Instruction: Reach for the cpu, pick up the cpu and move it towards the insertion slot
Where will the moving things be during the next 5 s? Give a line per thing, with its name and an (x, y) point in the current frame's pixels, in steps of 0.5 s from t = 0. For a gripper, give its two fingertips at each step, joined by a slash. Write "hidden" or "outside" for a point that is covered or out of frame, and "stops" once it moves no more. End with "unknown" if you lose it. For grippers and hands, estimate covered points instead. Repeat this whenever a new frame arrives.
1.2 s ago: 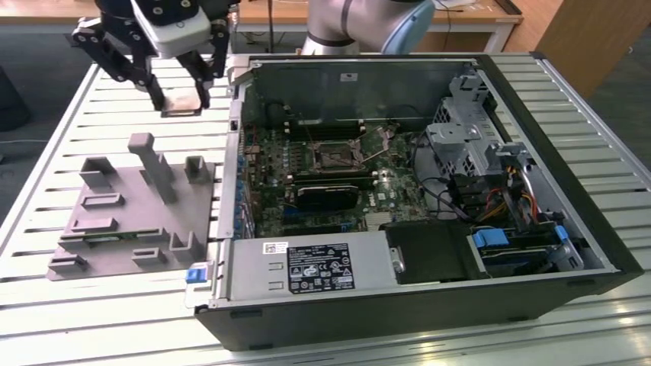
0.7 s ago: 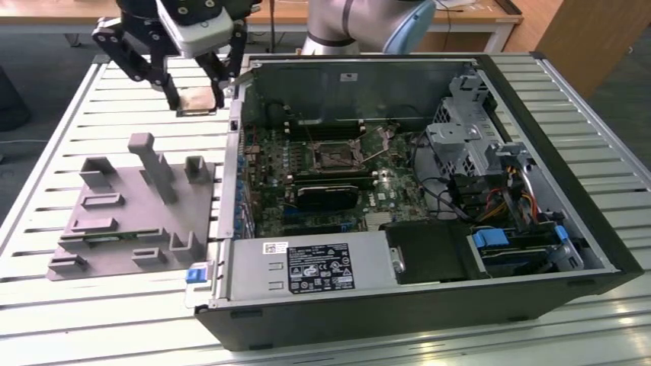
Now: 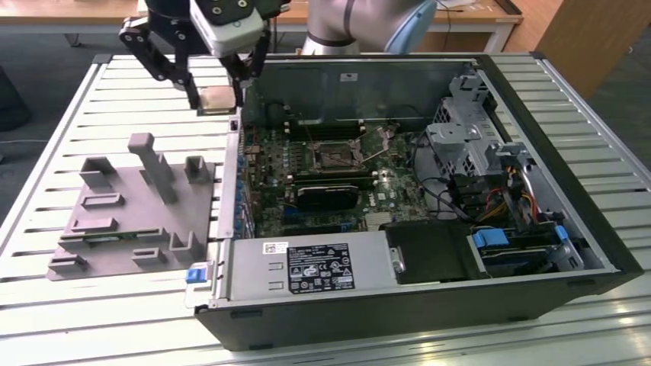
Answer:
square silver CPU: (217, 100) (231, 100) (244, 99) (257, 97) (270, 96) (283, 94) (294, 91) (303, 87) (312, 82) (320, 77) (328, 73)
gripper: (238, 102)/(200, 104) (252, 102)/(214, 104) (265, 102)/(228, 103) (278, 101)/(241, 103) (290, 99)/(253, 100) (303, 96)/(266, 98) (314, 93)/(278, 94) (323, 89)/(288, 91) (330, 85)/(295, 86) (337, 80)/(303, 82) (345, 76)/(312, 77)

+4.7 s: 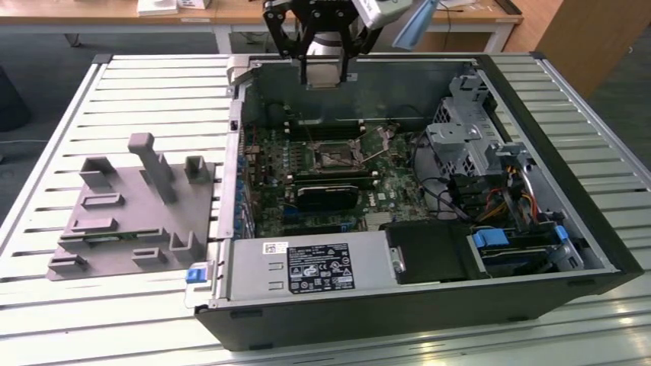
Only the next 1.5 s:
square silver CPU: (322, 75) (332, 72) (341, 71) (351, 70)
gripper: (340, 79)/(306, 80) (348, 76)/(315, 77) (358, 74)/(326, 76) (367, 74)/(335, 75)

